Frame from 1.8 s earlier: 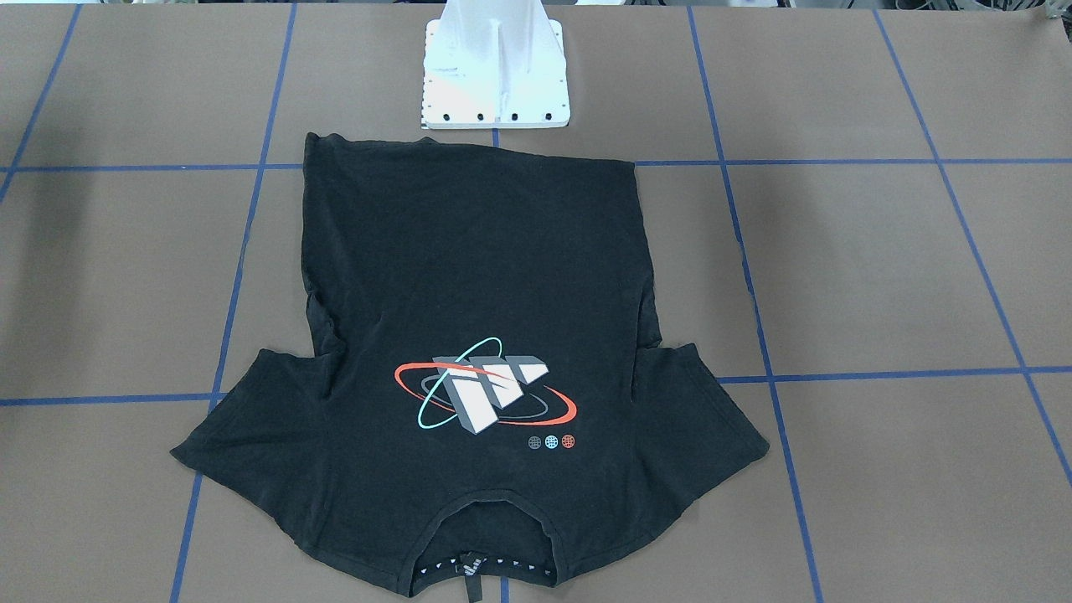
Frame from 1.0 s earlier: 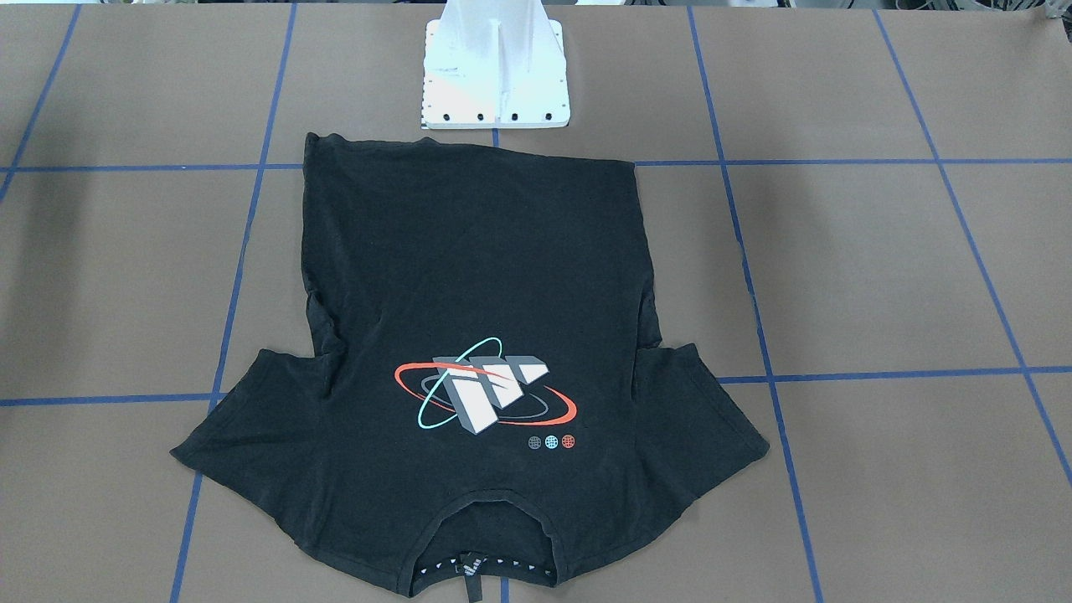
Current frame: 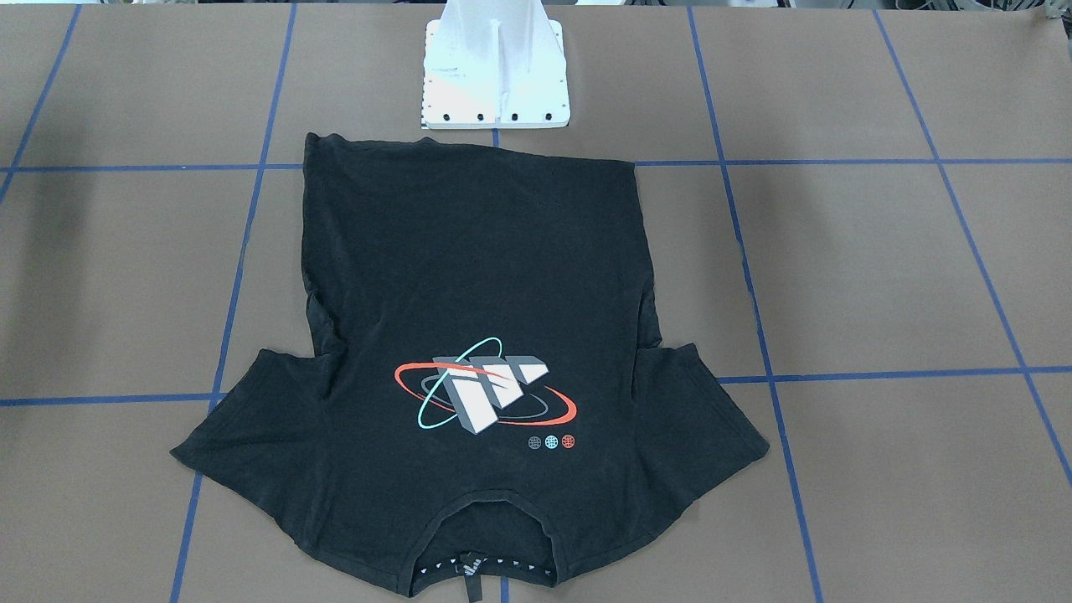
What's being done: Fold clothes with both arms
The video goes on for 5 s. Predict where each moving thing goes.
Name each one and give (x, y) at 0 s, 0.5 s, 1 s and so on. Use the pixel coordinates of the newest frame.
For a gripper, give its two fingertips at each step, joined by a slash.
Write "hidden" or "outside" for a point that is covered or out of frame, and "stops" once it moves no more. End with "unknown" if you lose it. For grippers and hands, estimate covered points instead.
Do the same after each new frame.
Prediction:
robot's left gripper: outside outside/(1049, 237) outside/(1038, 239) outside/(1024, 242) outside/(1022, 235) outside/(1021, 233) outside/(1008, 235) stops
robot's right gripper: outside outside (58, 335)/outside (114, 375)/(47, 378) (159, 430)/(100, 437) (177, 458)/(129, 463) (191, 456)/(143, 462) (196, 447)/(153, 452) (197, 445)/(163, 449) (184, 448)/(183, 449) (201, 419)/(201, 419)

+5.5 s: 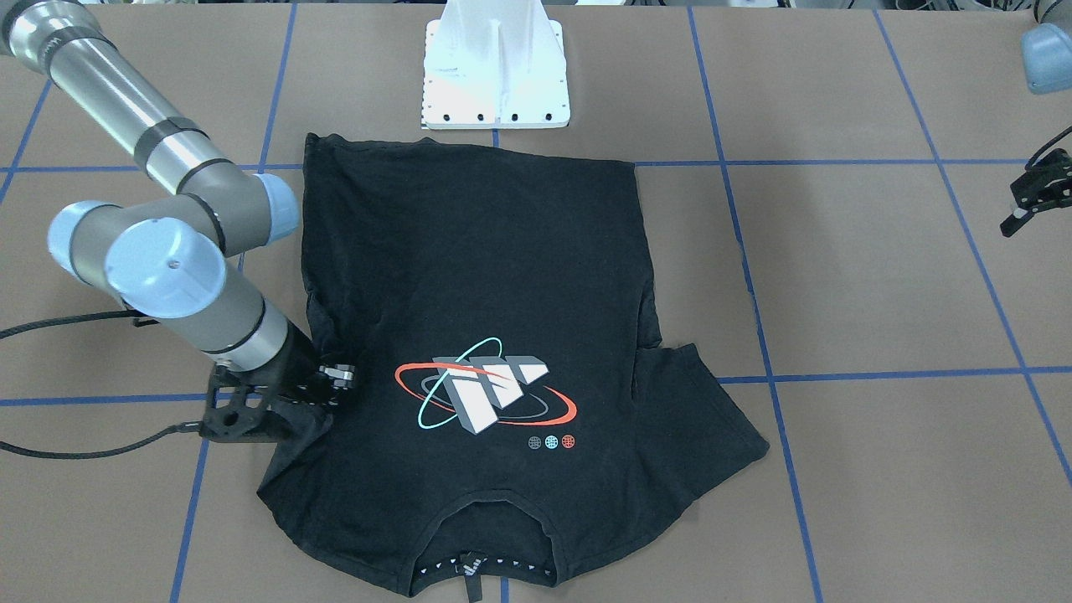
robot's left gripper: outside/(1004, 234) (1070, 259)/(1002, 233) (1044, 267)/(977, 240) (926, 315)/(864, 286) (824, 401)/(767, 376) (790, 441)/(745, 424) (780, 446)/(746, 434) (779, 451)/(745, 440) (772, 450)/(748, 442) (765, 448)/(752, 444) (745, 447)/(745, 447)
robot's right gripper: (333, 407)/(333, 407) (384, 430)/(383, 430) (407, 427)/(405, 427) (438, 421)/(395, 420) (436, 374)/(375, 373) (391, 333)/(333, 334) (383, 331)/(325, 332) stops

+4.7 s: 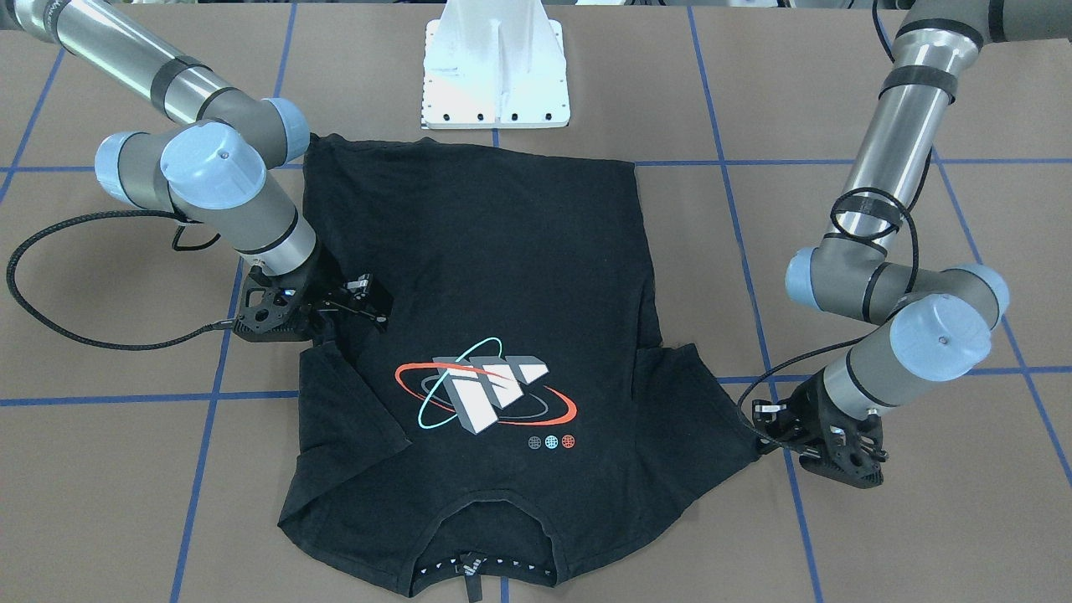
robot's left gripper: (758, 446)/(758, 446) (726, 444)/(726, 444) (628, 425)/(628, 425) (590, 451)/(589, 451) (592, 436)/(565, 433) (647, 350)/(598, 338) (648, 328)/(600, 317) (643, 322)/(595, 312) stops
robot's right gripper: (383, 328)/(326, 329) (382, 323)/(324, 325) (370, 322)/(313, 323) (368, 322)/(311, 323) (361, 320)/(305, 320) (354, 271)/(307, 259) (343, 188)/(302, 172) (335, 163)/(297, 148) (329, 156)/(294, 142) stops

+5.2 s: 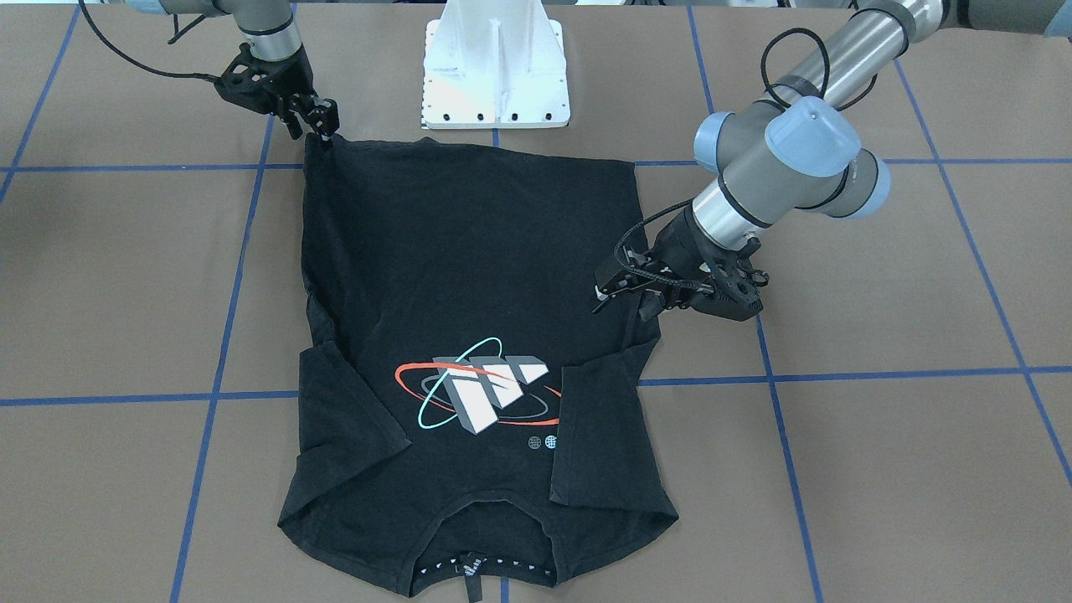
black printed T-shirt: (476, 360) (472, 357) (469, 353) (467, 352) (467, 352) (467, 352) (467, 352) (468, 351) (471, 342) (474, 332) (476, 327)
robot's left gripper: (640, 319)/(593, 309) (639, 318)/(593, 309) (634, 292)/(591, 289) (607, 213)/(565, 218) (613, 185)/(572, 194) (632, 166)/(596, 176) (627, 160)/(595, 168) (614, 162)/(606, 165) (607, 151)/(606, 151) (607, 130)/(605, 130) (610, 112)/(608, 113)
robot's right gripper: (328, 150)/(300, 139) (319, 148)/(309, 144) (303, 132)/(302, 131) (294, 123)/(293, 123) (295, 123)/(293, 123) (295, 123)/(294, 123) (295, 123)/(293, 123) (295, 124)/(293, 123) (295, 123)/(294, 123) (294, 119)/(293, 119) (288, 109)/(287, 109)

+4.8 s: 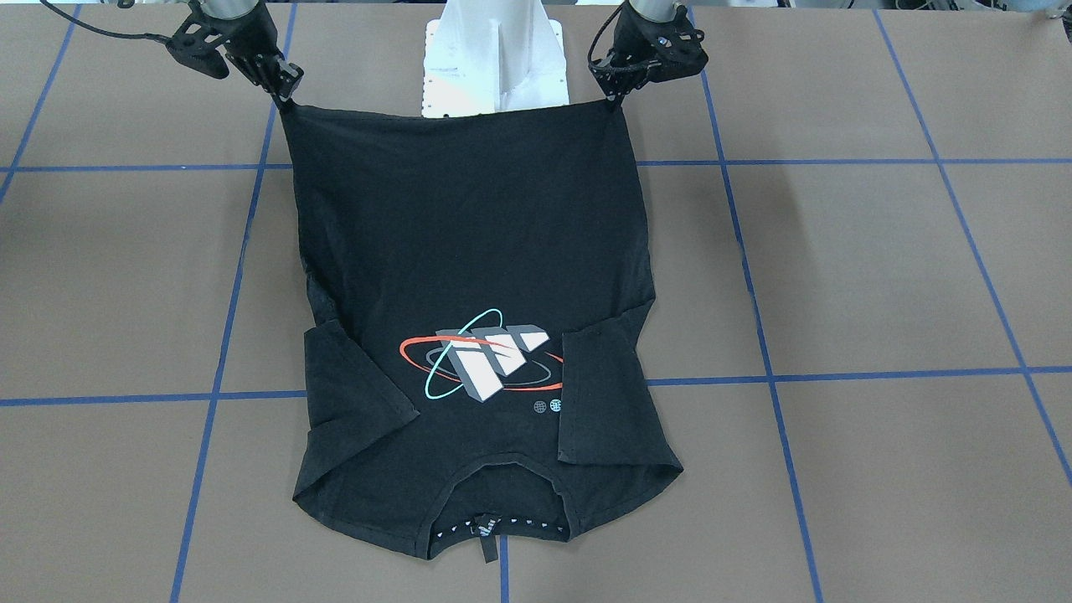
black printed T-shirt: (476, 327) (476, 329) (476, 336) (476, 356) (477, 386) (484, 400) (489, 409) stops
robot's left gripper: (610, 111)/(609, 111) (612, 128)/(611, 128) (605, 145)/(604, 146) (626, 179)/(624, 179) (644, 261)/(642, 262) (675, 345)/(673, 346) (705, 413)/(697, 416) (734, 439)/(697, 452) (727, 440)/(689, 451) stops
robot's right gripper: (289, 111)/(288, 110) (290, 110)/(289, 109) (272, 125)/(271, 124) (256, 177)/(255, 176) (251, 276)/(249, 275) (250, 350)/(248, 349) (261, 431)/(258, 429) (297, 481)/(260, 448) (293, 394)/(253, 353) (331, 313)/(297, 279) (340, 290)/(306, 259)

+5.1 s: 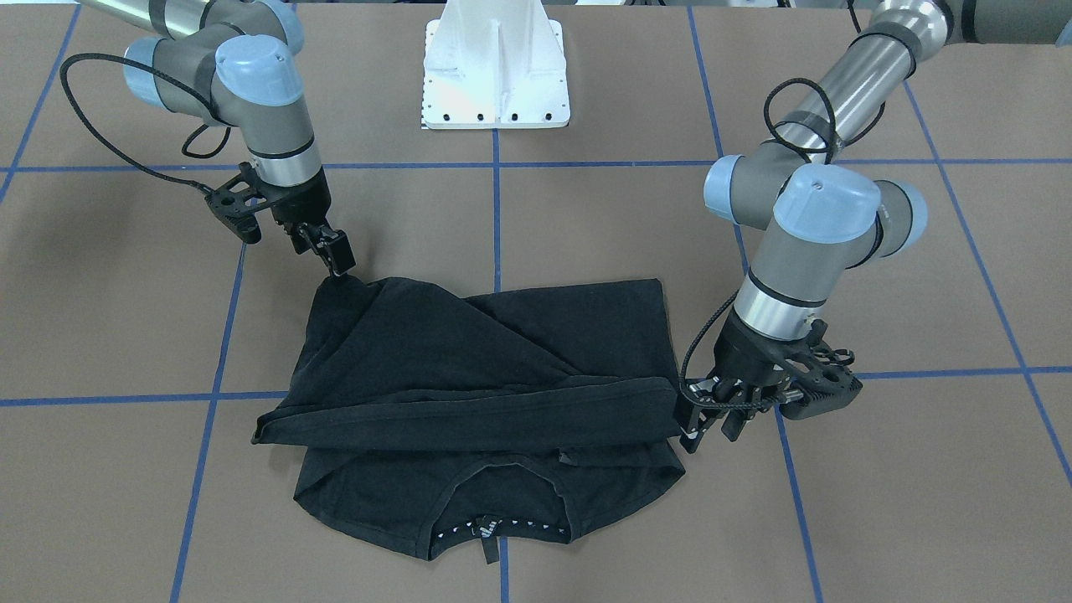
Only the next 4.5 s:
black printed T-shirt: (487, 410) (487, 410) (487, 410) (487, 410) (487, 410) (487, 410) (487, 410) (472, 400) (455, 389) (433, 322)
robot's left gripper: (726, 436)/(687, 447) (726, 436)/(687, 446) (728, 434)/(690, 445) (733, 435)/(695, 447) (739, 436)/(700, 448) (741, 436)/(702, 447) (746, 437)/(708, 448) (748, 437)/(710, 449) (747, 436)/(709, 448) (736, 430)/(698, 441)
robot's right gripper: (340, 283)/(306, 254) (344, 264)/(318, 245) (352, 262)/(325, 243) (349, 266)/(319, 249) (350, 269)/(317, 257) (353, 271)/(320, 263) (355, 280)/(329, 274) (337, 281)/(335, 281) (309, 251)/(309, 251) (336, 153)/(335, 153)

